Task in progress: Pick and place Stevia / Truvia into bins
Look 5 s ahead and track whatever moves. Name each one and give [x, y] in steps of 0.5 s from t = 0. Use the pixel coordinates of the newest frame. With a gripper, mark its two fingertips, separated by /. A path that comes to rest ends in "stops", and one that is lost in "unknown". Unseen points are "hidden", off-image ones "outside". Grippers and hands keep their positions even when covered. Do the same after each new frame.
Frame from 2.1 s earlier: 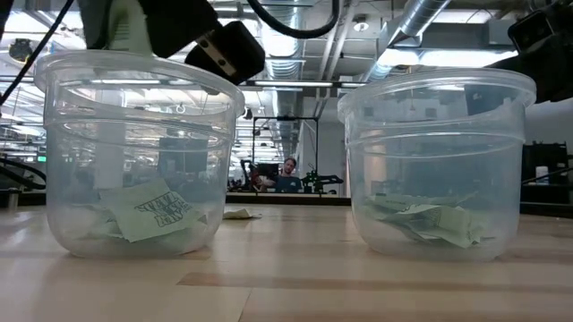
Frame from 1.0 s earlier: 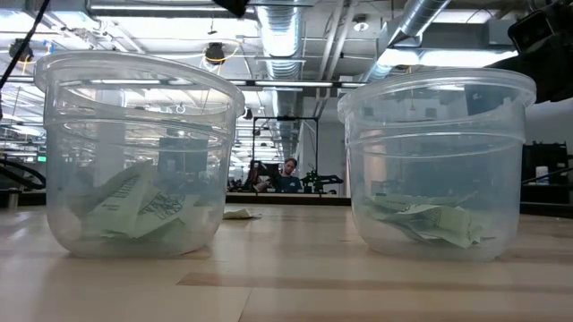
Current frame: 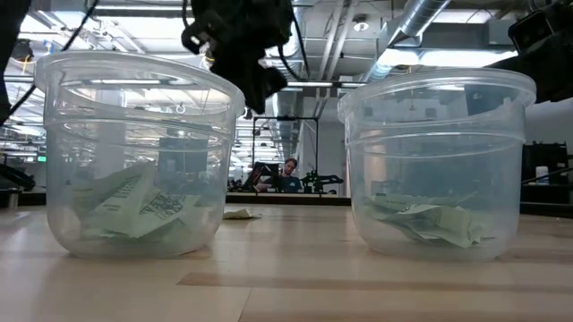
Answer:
robot's left gripper: [262, 110]/[255, 106] [263, 144]/[252, 138] [262, 171]/[251, 165] [259, 173]/[249, 169] [259, 174]/[247, 172] [261, 174]/[246, 172] [253, 204]/[237, 203] [253, 204]/[237, 204] [247, 219]/[232, 218] [247, 220]/[231, 220] [246, 226]/[231, 226]

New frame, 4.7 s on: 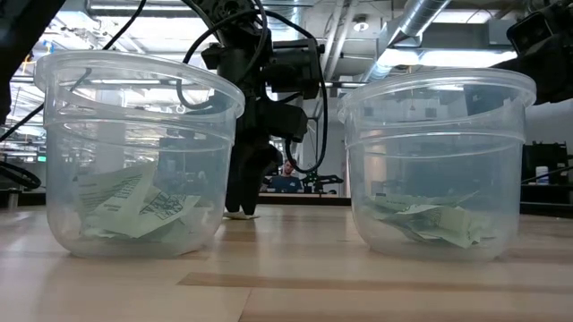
pale green sweetener packet: [237, 216] [239, 216] [240, 216] [240, 216] [240, 216] [244, 215] [248, 213] [252, 212] [253, 200] [249, 169] [244, 138]
robot's left gripper: [247, 221]/[231, 220] [247, 227]/[231, 227] [245, 228]/[241, 228] [244, 228]/[240, 227] [246, 228]/[234, 227] [246, 228]/[232, 228] [253, 224]/[241, 225] [255, 222]/[245, 225] [253, 222]/[251, 223] [254, 214]/[254, 214] [249, 157]/[249, 157]

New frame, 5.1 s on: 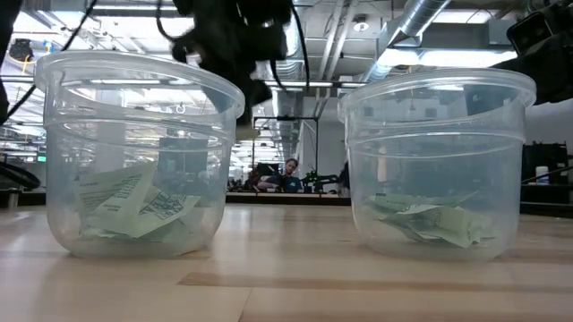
pale green sweetener packet: [244, 132] [188, 40] [163, 15] [175, 114] [184, 192] stops
robot's left gripper: [247, 140]/[247, 140] [200, 53]/[200, 52] [171, 16]/[168, 14] [198, 33]/[180, 21] outside [178, 6]/outside [146, 40]/[142, 34] [145, 78]/[141, 74] [141, 76]/[136, 73] stops

